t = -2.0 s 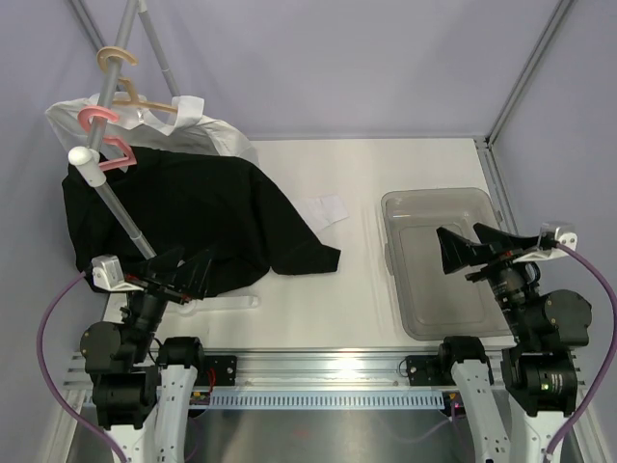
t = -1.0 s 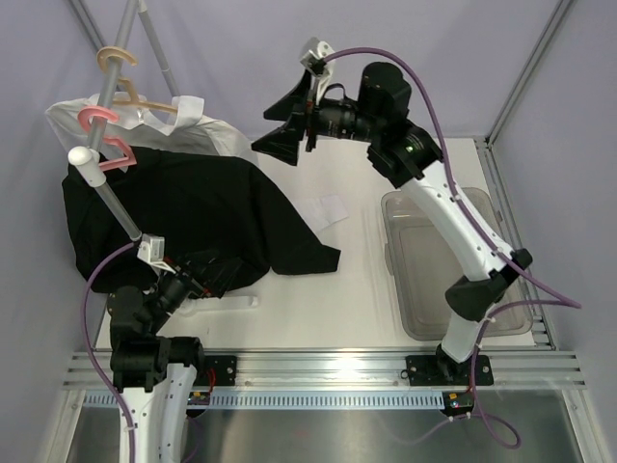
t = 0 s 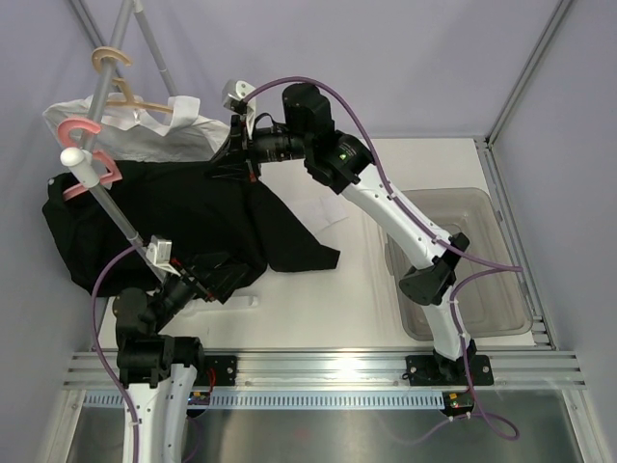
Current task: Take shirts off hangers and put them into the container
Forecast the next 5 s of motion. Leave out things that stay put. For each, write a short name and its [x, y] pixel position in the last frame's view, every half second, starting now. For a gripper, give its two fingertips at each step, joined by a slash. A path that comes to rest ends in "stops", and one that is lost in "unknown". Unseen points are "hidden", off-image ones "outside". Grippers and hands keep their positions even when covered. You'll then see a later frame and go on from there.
black shirt: [178, 228] [169, 228] [204, 243] [234, 241] [260, 238] [268, 245] [280, 254] [281, 256] [288, 254] [312, 256] [335, 258]
pink hanger: [130, 185] [118, 186] [161, 217] [210, 205] [253, 193] [269, 205] [276, 216] [276, 218] [277, 211] [285, 207] [293, 203]
robot's left gripper: [228, 252]/[246, 264] [229, 254]/[247, 264] [228, 245]/[241, 254] [223, 225]/[238, 236] [240, 167]/[257, 180] [243, 153]/[267, 159] [262, 152]/[273, 153] [263, 151]/[270, 152] [263, 147]/[270, 148] stops
robot's right gripper: [205, 172]/[205, 171] [188, 165]/[188, 165] [218, 196]/[218, 196] [279, 194]/[279, 193] [324, 199]/[325, 198] [343, 215]/[344, 215] [348, 228]/[349, 227] [344, 237]/[366, 216] [372, 257]/[389, 242] [385, 249]/[385, 249] [478, 254]/[478, 254]

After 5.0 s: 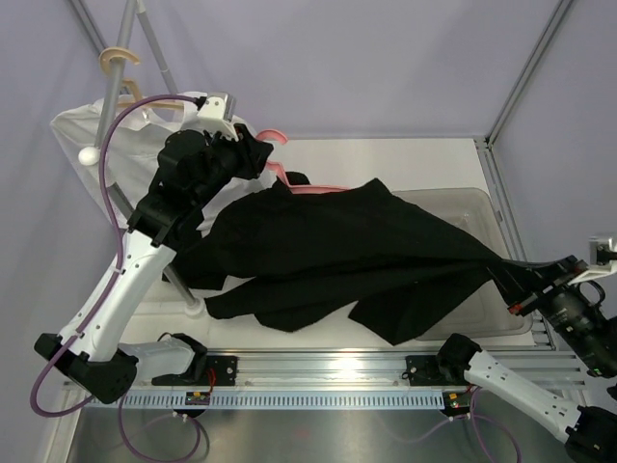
black shirt: [337, 258] [335, 257] [311, 246] [288, 246] [281, 255] [275, 263] [274, 267] stops
pink hanger: [294, 203] [296, 193] [298, 185] [296, 190] [300, 191] [304, 194] [308, 202] [312, 210] [324, 201] [331, 183] [297, 188]
grey clothes rack: [139, 155] [152, 154] stops
robot's left gripper: [263, 143]/[270, 144] [266, 134]/[273, 135] [250, 124]/[257, 126] [244, 127]/[251, 128] [248, 128]/[255, 130] [249, 134]/[256, 136] [259, 146]/[265, 148] [263, 153]/[269, 156] [221, 146]/[253, 168] [260, 243]/[283, 256] [253, 263]/[283, 271]
robot's right gripper: [484, 255]/[484, 255] [512, 276]/[512, 276] [384, 250]/[384, 250] [302, 239]/[302, 239] [335, 245]/[361, 242] [398, 261]/[422, 254] [401, 244]/[420, 229] [401, 240]/[401, 240] [412, 240]/[412, 240] [447, 226]/[447, 226] [372, 212]/[372, 212]

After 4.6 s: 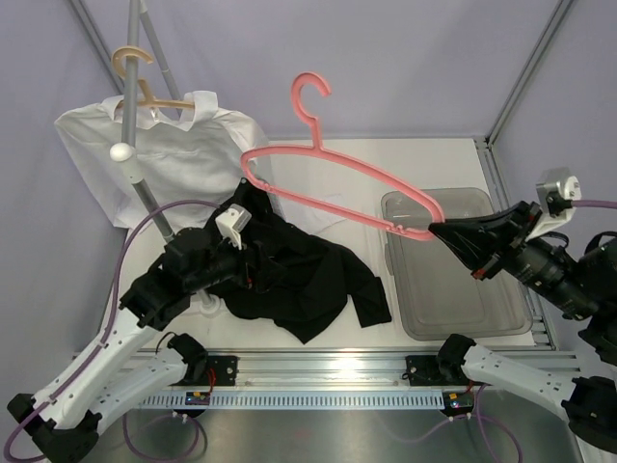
black shirt: [276, 268] [276, 268] [278, 269] [281, 270] [286, 274] [291, 280] [289, 282] [290, 285] [291, 288] stops
pink hanger: [333, 178] [283, 192] [257, 195] [248, 190] [225, 187] [199, 183] [175, 159] [171, 167] [168, 176] [162, 183] [138, 185]
robot's left gripper: [262, 256]/[286, 269] [249, 270]/[281, 274] [255, 273]/[286, 271] [265, 273]/[293, 271] [286, 275]/[286, 275] [282, 280]/[282, 280] [279, 282]/[279, 282] [275, 282]/[275, 282] [280, 277]/[280, 277] [300, 277]/[300, 277] [305, 274]/[305, 274]
robot's right gripper: [432, 220]/[432, 220] [360, 212]/[360, 212] [331, 210]/[331, 210] [323, 199]/[323, 199] [306, 182]/[306, 182] [265, 171]/[265, 171] [254, 144]/[254, 144] [281, 177]/[288, 162] [344, 193]/[376, 165] [362, 241]/[391, 221] [330, 282]/[350, 260]

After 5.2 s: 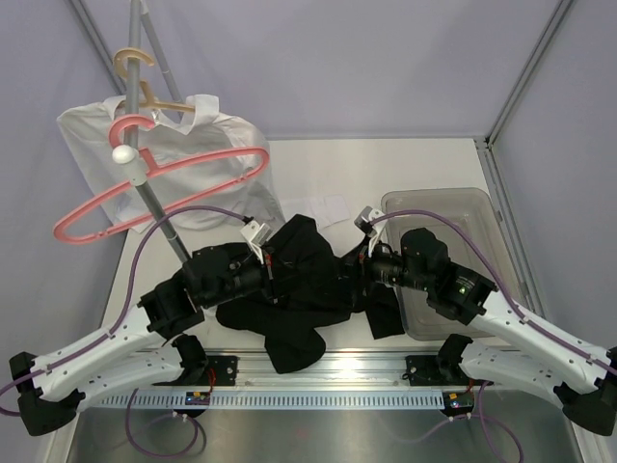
black shirt: [301, 293] [312, 305] [310, 314] [332, 257] [472, 125] [469, 171] [460, 223] [453, 268] [455, 269] [460, 270] [461, 270]
pink hanger: [157, 185] [170, 181] [164, 179] [172, 180] [173, 181] [171, 181] [169, 181] stops
robot's left gripper: [309, 275]/[310, 275] [315, 273]/[315, 273] [314, 274]/[317, 279] [282, 262]/[281, 296] [302, 284]/[305, 307] [302, 289]/[303, 312] [289, 299]/[285, 322] [283, 305]/[278, 326] [270, 310]/[265, 331] [264, 305]/[269, 318] [250, 291]/[262, 293]
robot's right gripper: [321, 287]/[337, 262] [309, 295]/[320, 266] [304, 290]/[304, 290] [345, 234]/[345, 234] [502, 94]/[503, 94] [541, 99]/[542, 99] [463, 218]/[463, 218] [475, 244]/[475, 244] [461, 228]/[487, 252] [404, 175]/[436, 186] [296, 111]/[323, 98]

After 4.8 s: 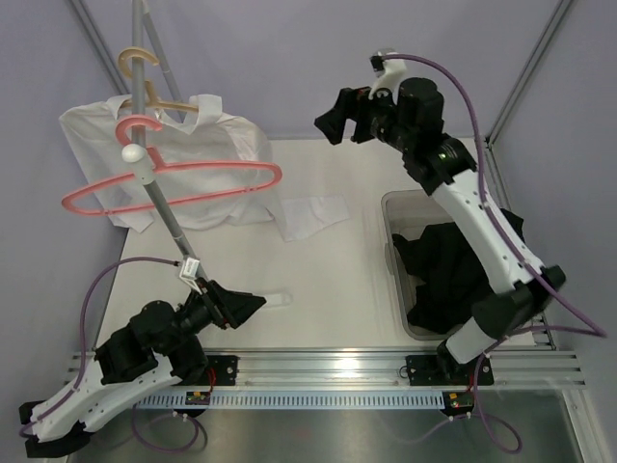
pink hanger: [168, 179] [162, 180] [168, 179] [161, 181] [169, 179] [166, 178] [173, 177] [173, 174] [174, 174] [176, 176] [180, 176]
white shirt: [182, 170] [182, 170] [182, 170] [181, 174] [177, 175] [167, 181] [180, 196] [255, 185] [322, 195] [370, 221] [359, 267]
beige hanger: [157, 116] [157, 116] [157, 116] [150, 123] [143, 124] [128, 132] [147, 145] [258, 128] [333, 144] [375, 178] [352, 219]
robot's left gripper: [252, 295]/[264, 298] [255, 287]/[269, 288] [265, 290]/[280, 292] [267, 291]/[282, 293] [271, 292]/[285, 294] [273, 293]/[286, 296] [275, 292]/[288, 296] [281, 296]/[296, 301] [329, 279]/[351, 299] [316, 182]/[349, 204] [338, 200]/[368, 219]
robot's right gripper: [317, 122]/[348, 114] [269, 115]/[284, 96] [239, 148]/[244, 129] [232, 132]/[232, 132] [230, 129]/[230, 129] [212, 135]/[212, 134] [216, 150]/[216, 149] [305, 142]/[305, 142] [386, 150]/[386, 150] [423, 226]/[423, 225] [418, 263]/[418, 262]

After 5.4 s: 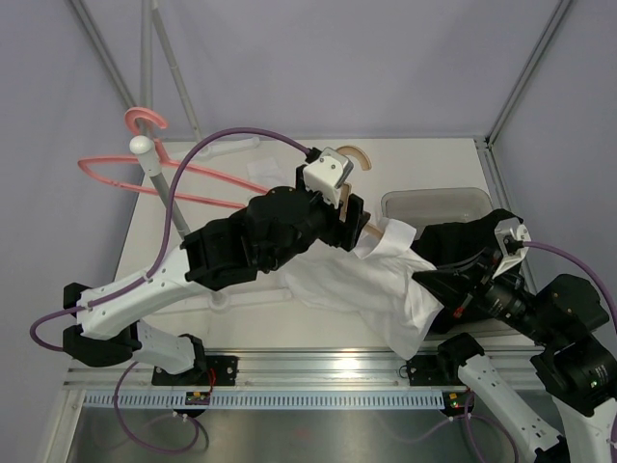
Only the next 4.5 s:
white shirt: [359, 272] [353, 274] [346, 266] [344, 263] [343, 262] [342, 261] [342, 260] [349, 261] [374, 256] [368, 259]
beige hanger: [347, 225] [344, 224] [339, 212] [337, 209] [336, 207] [335, 206] [333, 205] [329, 196] [347, 171] [353, 179]
robot's left gripper: [338, 196]/[368, 213] [348, 195]/[350, 197] [340, 182]/[342, 183] [338, 181]/[341, 183] [336, 179]/[339, 180] [336, 178]/[338, 180] [335, 177]/[338, 179] [320, 160]/[323, 161] [347, 115]/[350, 116] [341, 133]/[343, 135]
robot's right gripper: [416, 270]/[416, 270] [414, 290]/[432, 265] [419, 303]/[436, 280] [421, 290]/[421, 289] [418, 294]/[424, 286] [417, 296]/[423, 289] [423, 296]/[423, 296] [446, 293]/[446, 293] [501, 308]/[501, 308] [457, 270]/[457, 270]

